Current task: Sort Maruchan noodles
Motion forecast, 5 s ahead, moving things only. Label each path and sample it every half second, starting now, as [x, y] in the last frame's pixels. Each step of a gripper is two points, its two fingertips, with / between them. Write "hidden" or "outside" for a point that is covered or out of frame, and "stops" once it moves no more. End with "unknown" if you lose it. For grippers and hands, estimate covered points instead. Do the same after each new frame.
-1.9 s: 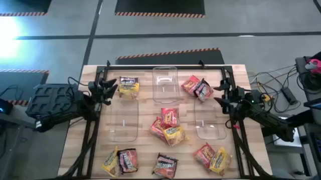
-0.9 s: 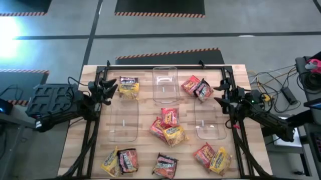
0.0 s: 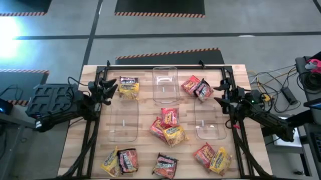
robot's right gripper: [209, 96]/[209, 88] [209, 96]/[209, 88] [209, 96]/[209, 88] [209, 96]/[209, 88] [209, 96]/[209, 88] [209, 96]/[209, 88] [209, 96]/[209, 88] [209, 96]/[209, 88] [210, 95]/[209, 88] [210, 92]/[209, 85] [211, 85]/[211, 79]

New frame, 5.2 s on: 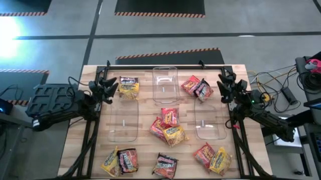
robot's left gripper: [117, 78]/[119, 83] [119, 77]/[121, 82] [124, 73]/[127, 77] [131, 72]/[134, 76] [139, 71]/[143, 76] [149, 73]/[152, 78] [158, 75]/[160, 80] [163, 77]/[165, 82] [161, 74]/[163, 80] [158, 75]/[160, 81] [157, 74]/[159, 80]
robot's right gripper: [212, 81]/[213, 76] [212, 81]/[213, 76] [206, 78]/[208, 75] [205, 81]/[209, 80] [205, 86]/[210, 85] [206, 88]/[212, 87] [206, 89]/[212, 87] [208, 92]/[214, 89] [199, 89]/[204, 88] [196, 84]/[199, 79] [201, 86]/[200, 79]

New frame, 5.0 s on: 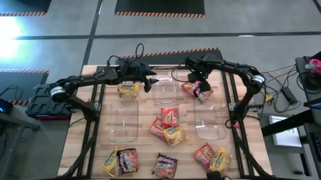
robot's left gripper: [157, 74]/[159, 80] [156, 72]/[158, 78] [155, 70]/[157, 75] [154, 69]/[156, 74] [154, 69]/[156, 74] [154, 69]/[156, 74] [154, 69]/[156, 74] [155, 71]/[157, 76] [149, 72]/[152, 77] [157, 69]/[159, 74] [164, 71]/[166, 76]
robot's right gripper: [201, 86]/[200, 79] [202, 86]/[200, 81] [203, 89]/[201, 84] [202, 89]/[201, 86] [204, 89]/[204, 88] [205, 87]/[205, 87] [206, 86]/[206, 86] [206, 87]/[208, 84] [200, 83]/[201, 80] [205, 85]/[207, 81] [206, 86]/[208, 82]

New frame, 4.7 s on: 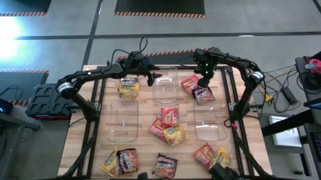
black noodle packet: [204, 94] [204, 95] [203, 96] [203, 98] [203, 98] [202, 97] [202, 96] [202, 96] [199, 97] stops
robot's left gripper: [161, 69]/[162, 75] [166, 71]/[167, 76] [165, 69]/[166, 75] [165, 70]/[166, 75] [165, 70]/[166, 75] [165, 69]/[166, 75] [165, 70]/[166, 75] [165, 70]/[166, 75] [164, 70]/[166, 75] [170, 76]/[170, 82] [179, 80]/[179, 86]
robot's right gripper: [205, 86]/[206, 82] [206, 87]/[209, 83] [206, 91]/[209, 87] [206, 95]/[208, 91] [205, 94]/[207, 92] [207, 93]/[207, 93] [206, 91]/[206, 91] [208, 92]/[208, 92] [202, 89]/[202, 89] [203, 89]/[203, 89] [208, 89]/[210, 88]

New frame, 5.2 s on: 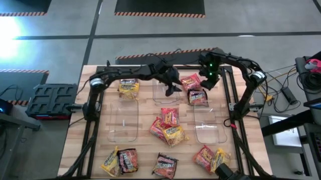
robot's left gripper: [182, 85]/[182, 91] [185, 91]/[185, 97] [187, 95]/[186, 101] [190, 94]/[189, 100] [188, 93]/[187, 99] [187, 95]/[186, 101] [186, 94]/[185, 100] [188, 92]/[187, 98] [189, 94]/[188, 100] stops
robot's right gripper: [210, 90]/[212, 89] [210, 94]/[212, 93] [207, 94]/[209, 92] [205, 94]/[207, 92] [203, 94]/[204, 93] [202, 94]/[203, 92] [202, 93]/[204, 92] [206, 93]/[209, 92] [206, 93]/[208, 91] [202, 94]/[204, 93] [203, 93]/[206, 91]

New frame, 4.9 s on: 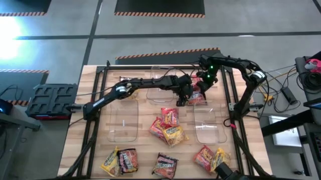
black noodle packet: [196, 98] [196, 98] [196, 98] [196, 98] [195, 99] [195, 99] [195, 97] [197, 91] [199, 85] [203, 88] [207, 98]
robot's left gripper: [189, 94]/[188, 100] [189, 94]/[188, 100] [189, 94]/[188, 100] [189, 95]/[188, 100] [189, 95]/[188, 100] [190, 90]/[190, 96] [190, 86]/[190, 92] [191, 82]/[190, 88] [187, 73]/[188, 79] [185, 65]/[186, 71] [186, 65]/[186, 70]
robot's right gripper: [201, 94]/[204, 92] [201, 93]/[204, 91] [198, 95]/[201, 94] [198, 95]/[200, 95] [198, 95]/[200, 95] [199, 96]/[200, 95] [200, 93]/[201, 93] [202, 85]/[203, 84] [206, 75]/[208, 74] [209, 86]/[210, 84] [214, 96]/[215, 94]

